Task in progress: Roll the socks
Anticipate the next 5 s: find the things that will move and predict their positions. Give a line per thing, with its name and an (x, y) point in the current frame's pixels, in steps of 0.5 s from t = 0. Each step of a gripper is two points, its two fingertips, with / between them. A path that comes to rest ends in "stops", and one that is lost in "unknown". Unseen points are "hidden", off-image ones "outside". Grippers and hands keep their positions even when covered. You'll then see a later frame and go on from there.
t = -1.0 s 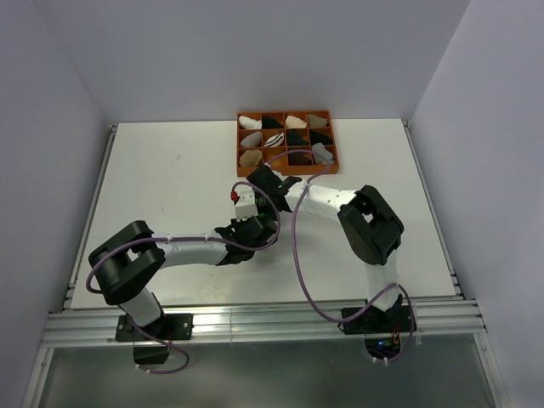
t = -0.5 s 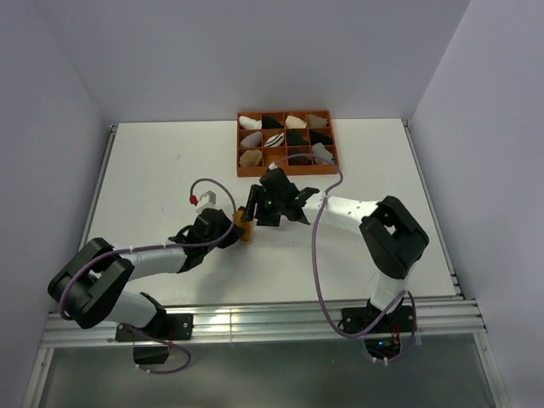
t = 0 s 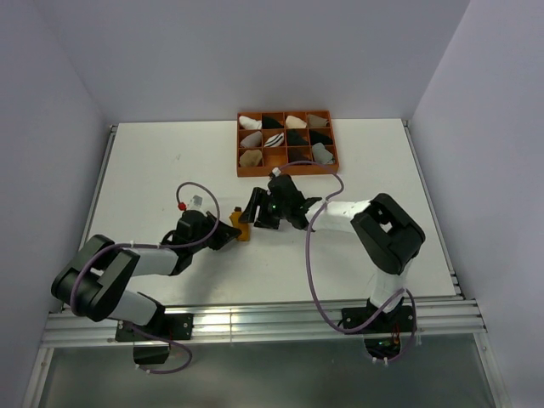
mustard yellow sock: (241, 225) (241, 226) (241, 226) (245, 225) (259, 213) (280, 169) (273, 153) (275, 156) (276, 157) stops
robot's left gripper: (239, 232)/(239, 232) (239, 232)/(239, 232) (240, 232)/(240, 232) (238, 236)/(241, 232) (217, 236)/(228, 226) (165, 203)/(187, 186) (129, 203)/(156, 185) (124, 209)/(152, 191) stops
robot's right gripper: (240, 220)/(254, 224) (235, 224)/(249, 227) (234, 225)/(243, 225) (238, 224)/(240, 224) (258, 214)/(262, 212) (280, 162)/(284, 160) (269, 148)/(273, 145) (273, 147)/(277, 144) (273, 156)/(276, 153) (274, 162)/(276, 158) (275, 171)/(278, 168)

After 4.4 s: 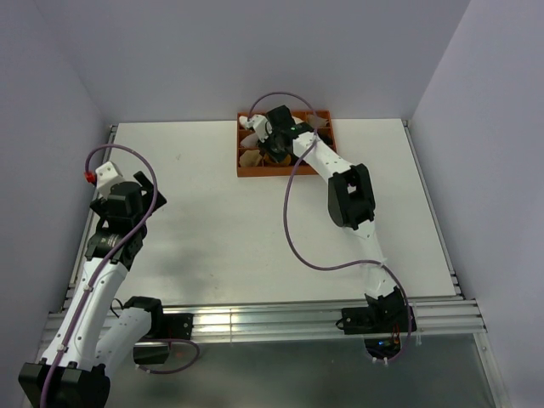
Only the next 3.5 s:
robot's left gripper: (125, 209)/(152, 191) (126, 210)/(154, 192) (126, 210)/(154, 192) (126, 210)/(154, 192) (126, 210)/(154, 193) (125, 209)/(153, 192) (114, 205)/(143, 186) (83, 198)/(115, 177)
robot's right gripper: (274, 160)/(276, 157) (275, 171)/(278, 168) (275, 171)/(277, 168) (273, 173)/(277, 167) (272, 172)/(278, 164) (272, 167)/(279, 158) (326, 126)/(349, 121) (401, 175)/(434, 188)

